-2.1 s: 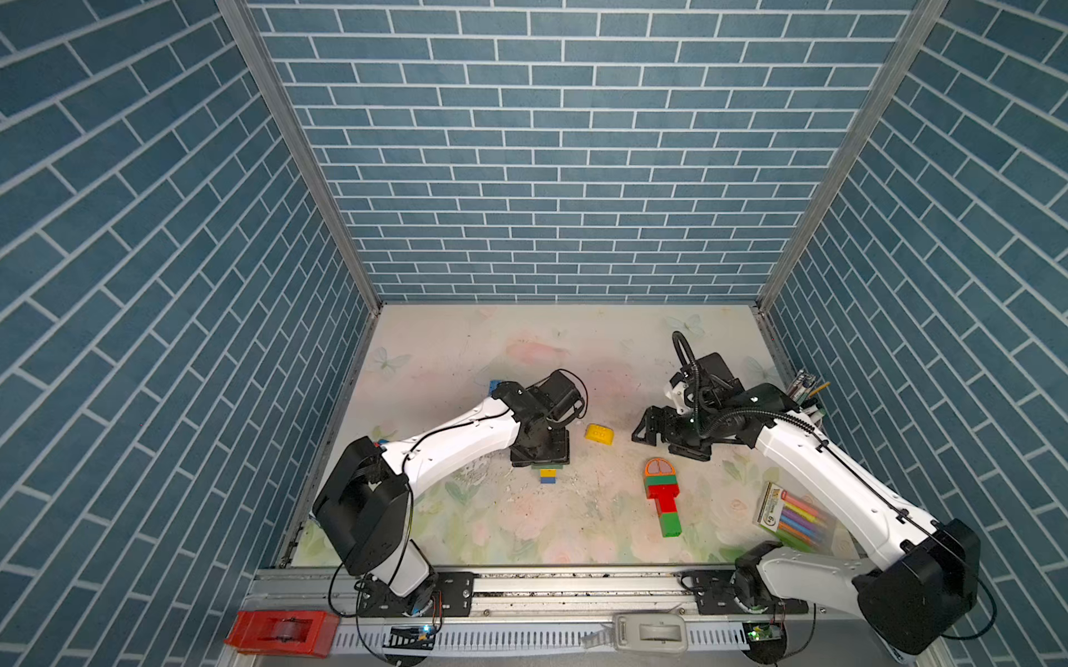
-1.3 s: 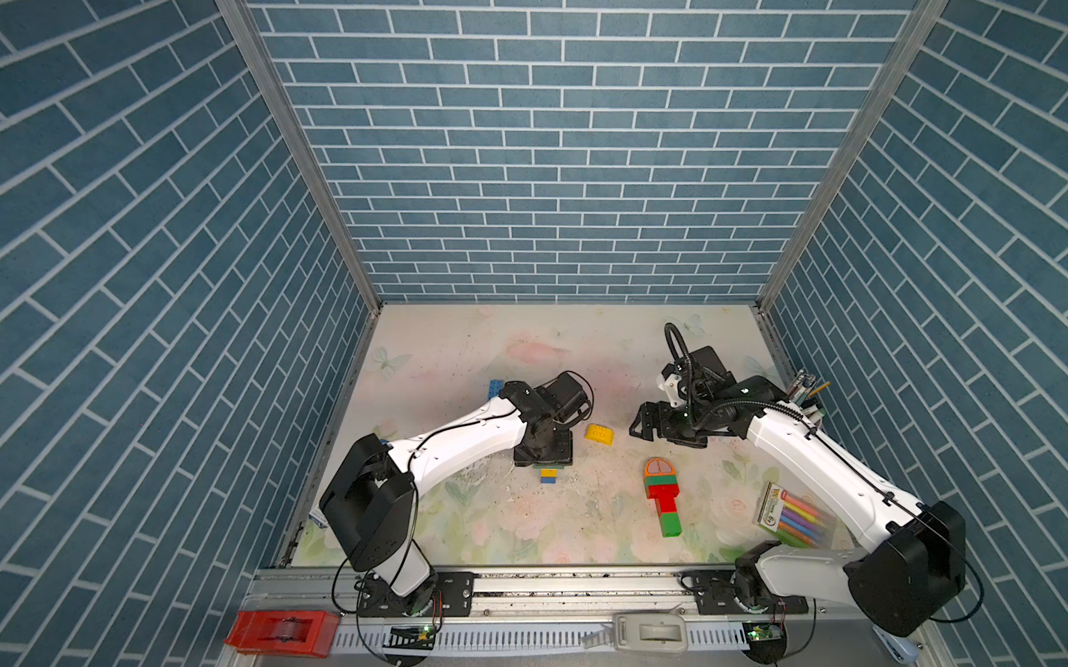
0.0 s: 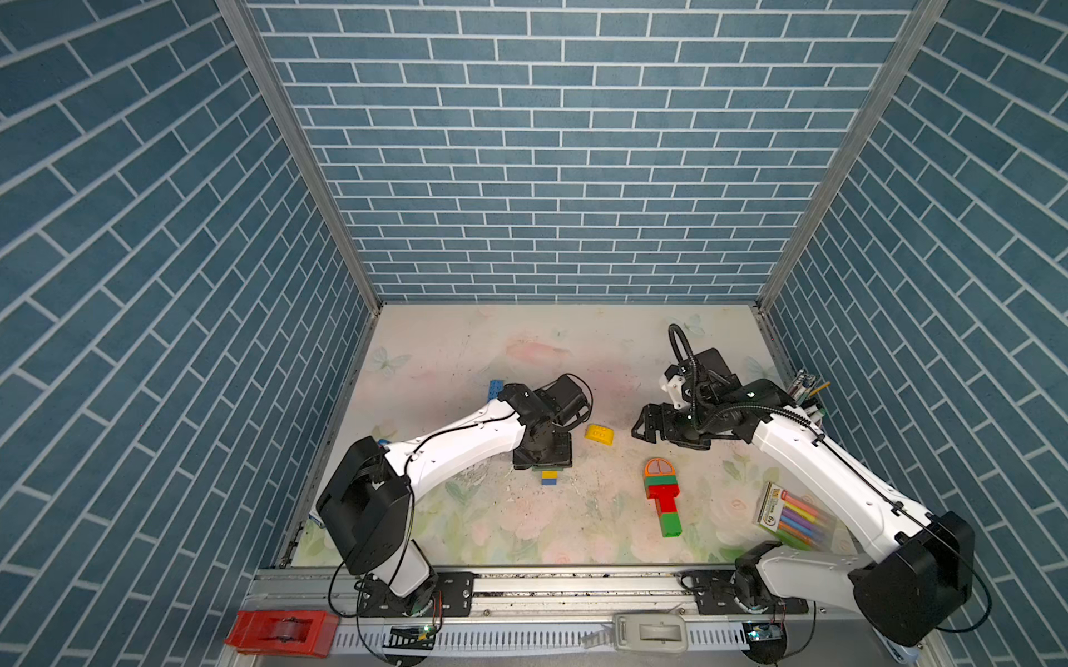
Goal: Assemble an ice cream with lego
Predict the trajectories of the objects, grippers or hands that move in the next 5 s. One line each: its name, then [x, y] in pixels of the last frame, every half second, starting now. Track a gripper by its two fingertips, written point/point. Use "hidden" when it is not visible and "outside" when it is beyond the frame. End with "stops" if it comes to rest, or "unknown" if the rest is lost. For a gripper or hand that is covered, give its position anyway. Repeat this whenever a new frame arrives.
robot's left gripper: [533, 463]/[564, 462] [535, 463]/[566, 463] [540, 464]/[569, 467] [542, 463]/[571, 468] [543, 466]/[573, 470] [539, 467]/[569, 466] [538, 467]/[568, 467] [536, 469]/[566, 468] [524, 474]/[564, 474] [527, 444]/[575, 450] [522, 418]/[563, 428]

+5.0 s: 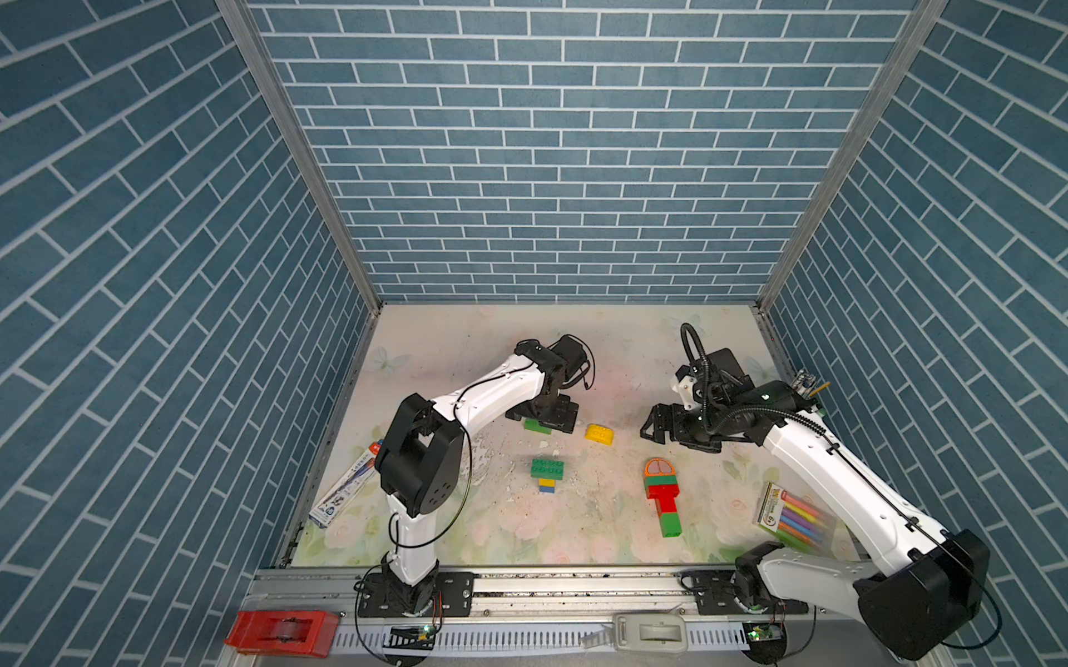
light green lego brick: [539, 424] [539, 424] [539, 424] [538, 424] [533, 424] [540, 444] [546, 462] stops
robot's left gripper: [522, 418]/[562, 427] [527, 413]/[562, 420] [525, 420]/[557, 425] [528, 419]/[554, 423] [521, 412]/[549, 415] [519, 435]/[551, 438] [526, 457]/[559, 459] stops

